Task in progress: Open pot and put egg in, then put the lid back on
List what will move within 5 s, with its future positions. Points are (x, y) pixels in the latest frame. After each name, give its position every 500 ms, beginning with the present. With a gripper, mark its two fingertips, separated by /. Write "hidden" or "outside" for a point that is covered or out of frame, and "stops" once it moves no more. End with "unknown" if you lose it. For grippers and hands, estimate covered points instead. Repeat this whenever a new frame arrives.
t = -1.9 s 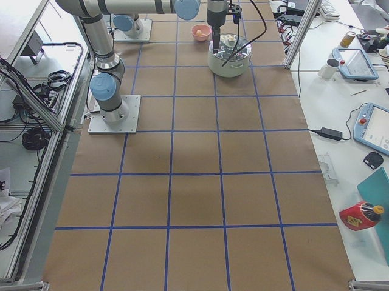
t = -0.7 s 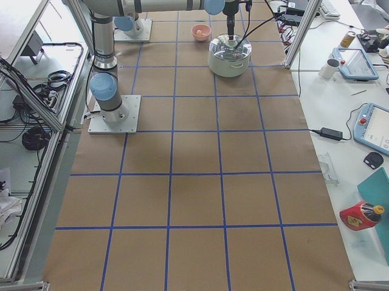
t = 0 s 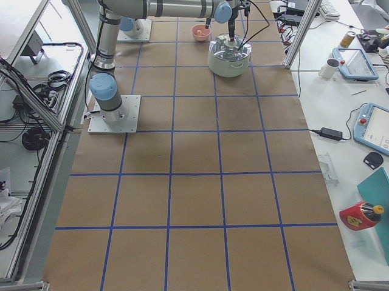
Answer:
glass pot lid: (230, 47) (230, 47) (230, 47) (230, 47) (230, 47) (230, 47) (231, 48) (231, 48) (231, 55) (230, 62) (230, 68)
robot's left gripper: (207, 21)/(206, 28) (204, 24)/(204, 32) (199, 26)/(199, 34) (198, 29)/(198, 37) (198, 31)/(198, 37) (198, 32)/(198, 37) (201, 25)/(201, 30) (211, 13)/(212, 17) (224, 23)/(224, 27) (229, 43)/(229, 48) (231, 53)/(230, 58)
robot's right gripper: (233, 31)/(232, 42) (231, 35)/(232, 45) (231, 37)/(232, 46) (231, 38)/(232, 46) (231, 39)/(232, 46) (232, 40)/(233, 45) (234, 34)/(235, 39) (232, 40)/(233, 46) (232, 53)/(233, 60) (231, 56)/(234, 63) (231, 58)/(233, 65)

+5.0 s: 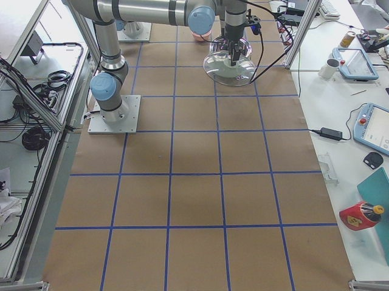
glass pot lid: (230, 68) (229, 68) (228, 63) (227, 57) (227, 51) (226, 44) (227, 41) (227, 41) (228, 42) (229, 44) (230, 45)
robot's left gripper: (231, 53)/(230, 58) (230, 54)/(230, 59) (233, 49)/(232, 55) (229, 32)/(228, 38) (209, 8)/(208, 15) outside outside outside stops
robot's right gripper: (231, 58)/(233, 65) (230, 59)/(232, 66) (230, 59)/(232, 66) (230, 56)/(231, 63) (228, 41)/(229, 47) (228, 35)/(229, 41) (227, 33)/(228, 38) (229, 33)/(229, 38) (228, 35)/(229, 40) (229, 37)/(230, 42) (230, 38)/(231, 43)

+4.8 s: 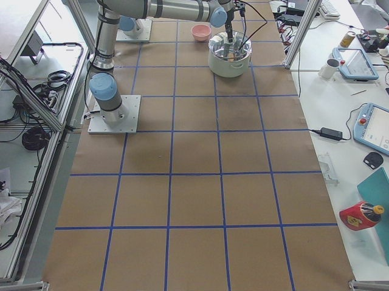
robot's right gripper: (230, 37)/(231, 42) (230, 38)/(231, 43) (231, 38)/(233, 44) (231, 40)/(232, 45) (231, 40)/(232, 45) (232, 40)/(233, 46) (231, 31)/(233, 41) (223, 30)/(223, 40) (215, 33)/(215, 44) (216, 40)/(216, 51) (215, 42)/(216, 53)

